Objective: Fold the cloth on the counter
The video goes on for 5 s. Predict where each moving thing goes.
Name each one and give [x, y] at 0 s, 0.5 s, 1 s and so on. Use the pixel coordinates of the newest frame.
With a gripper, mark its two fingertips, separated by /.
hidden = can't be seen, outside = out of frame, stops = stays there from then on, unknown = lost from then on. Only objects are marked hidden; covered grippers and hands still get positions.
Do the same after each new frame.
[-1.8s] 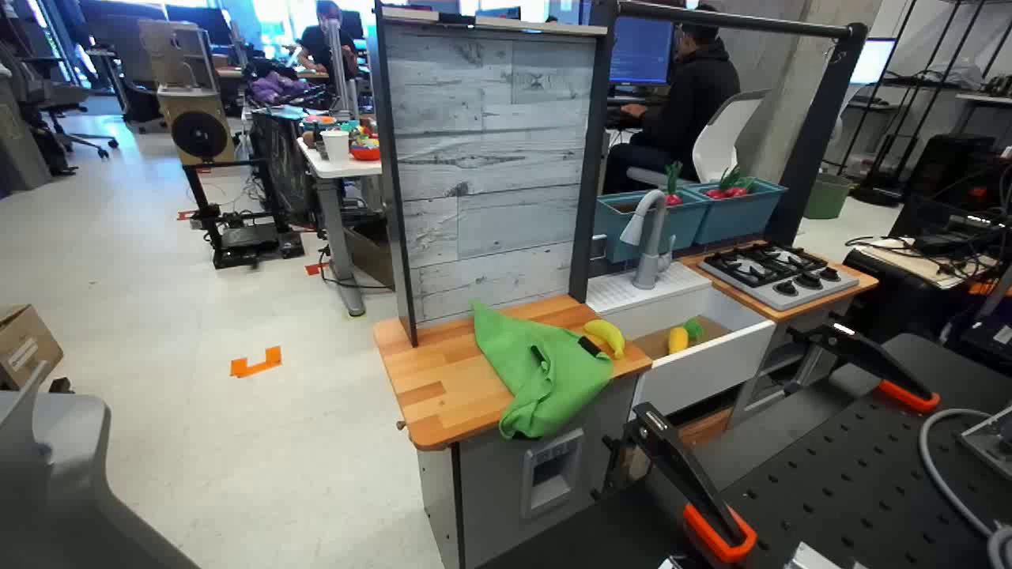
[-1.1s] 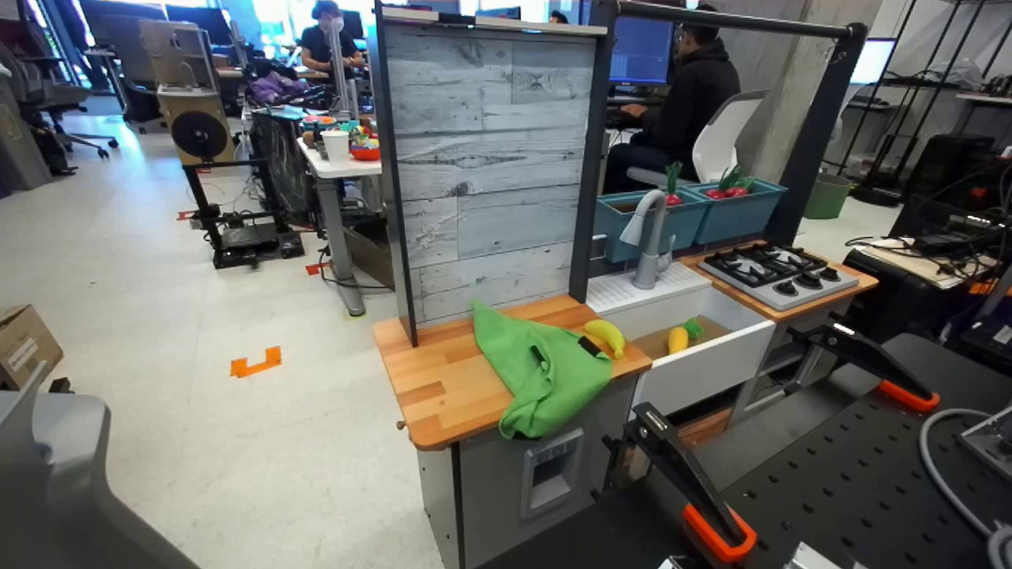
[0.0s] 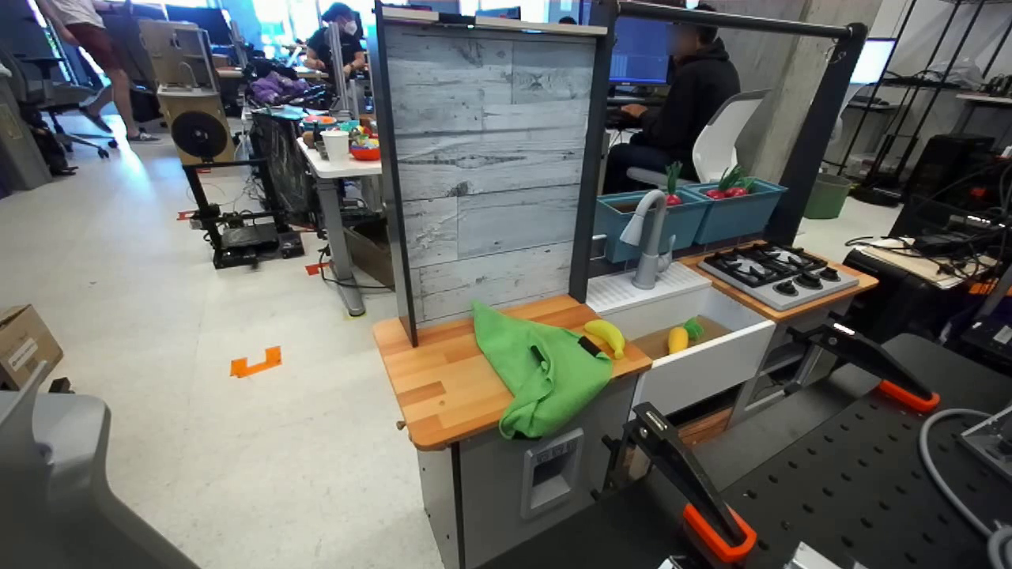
gripper: outside outside outside outside outside [678, 109]/[626, 92] [634, 198]/[583, 192] [623, 271]/[574, 272] [625, 311]/[577, 317] [612, 326]/[565, 336] [604, 316]/[558, 324]

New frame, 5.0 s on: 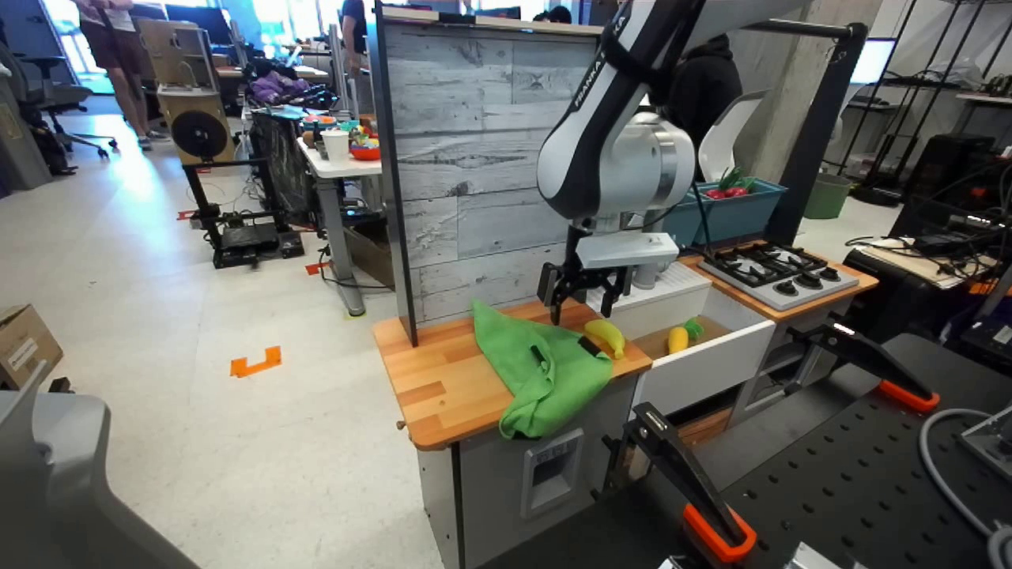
gripper: [604, 316]/[558, 324] [609, 323]/[563, 331] [610, 338]/[563, 347] [606, 348]/[559, 358] [595, 351]/[573, 356] [588, 351]/[582, 353] [572, 338]/[566, 340] [553, 317]/[546, 319] [529, 320]/[523, 322] [512, 335]/[505, 337] [503, 358]/[497, 361]

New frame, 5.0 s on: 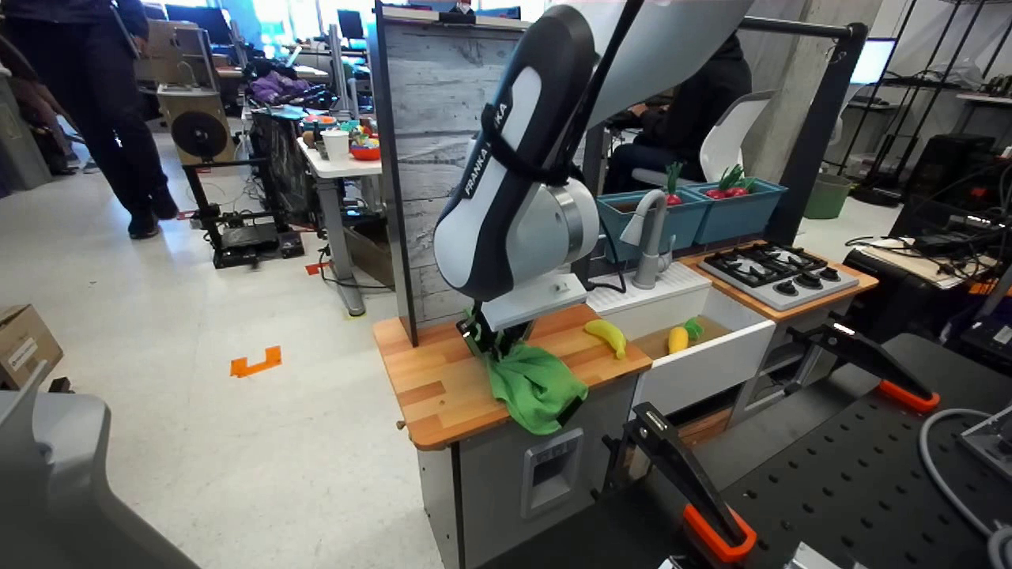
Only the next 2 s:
gripper: [503, 358]/[497, 361] [505, 351]/[483, 360] [516, 344]/[470, 362] [518, 341]/[471, 359] [530, 325]/[481, 341]

